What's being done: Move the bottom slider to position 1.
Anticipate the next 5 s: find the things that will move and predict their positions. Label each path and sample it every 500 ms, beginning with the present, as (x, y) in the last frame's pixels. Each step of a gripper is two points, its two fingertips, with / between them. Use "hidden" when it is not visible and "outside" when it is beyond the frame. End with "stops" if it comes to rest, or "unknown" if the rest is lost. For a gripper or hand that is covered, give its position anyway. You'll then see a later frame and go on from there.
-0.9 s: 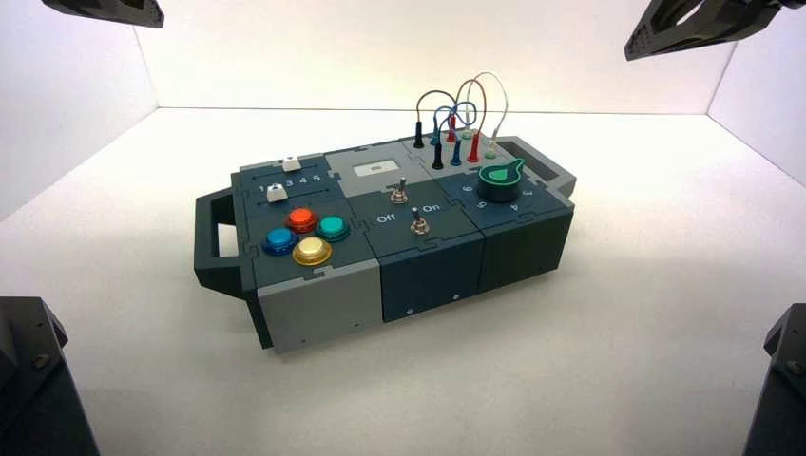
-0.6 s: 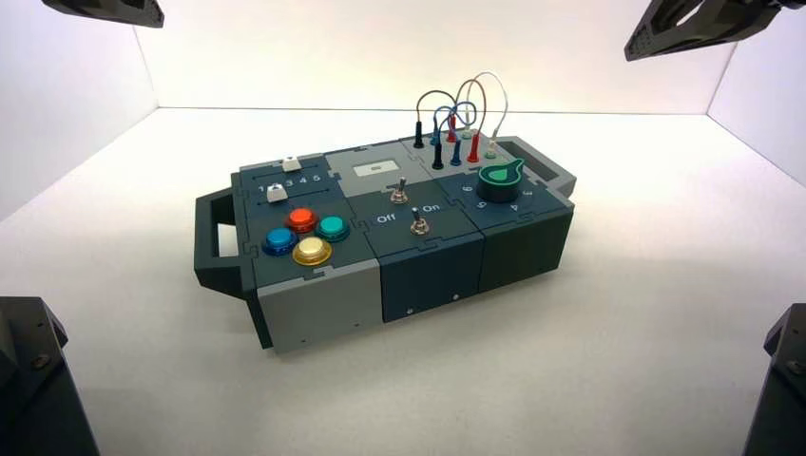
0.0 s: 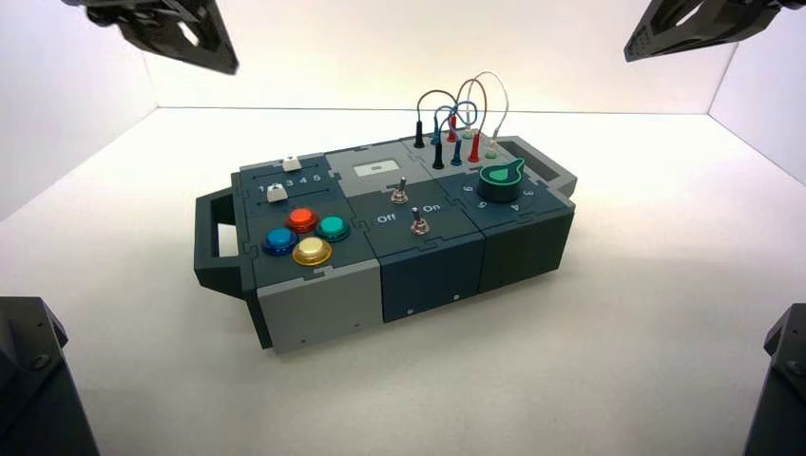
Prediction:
robot's left gripper: (211, 59)/(211, 59) (236, 96)/(236, 96) (200, 133)/(200, 133) (232, 153)/(233, 153) (288, 155)/(288, 156) (300, 170)/(300, 170) (294, 186)/(294, 186) (282, 200)/(282, 200) (269, 192)/(270, 192) (206, 159)/(207, 159) unknown

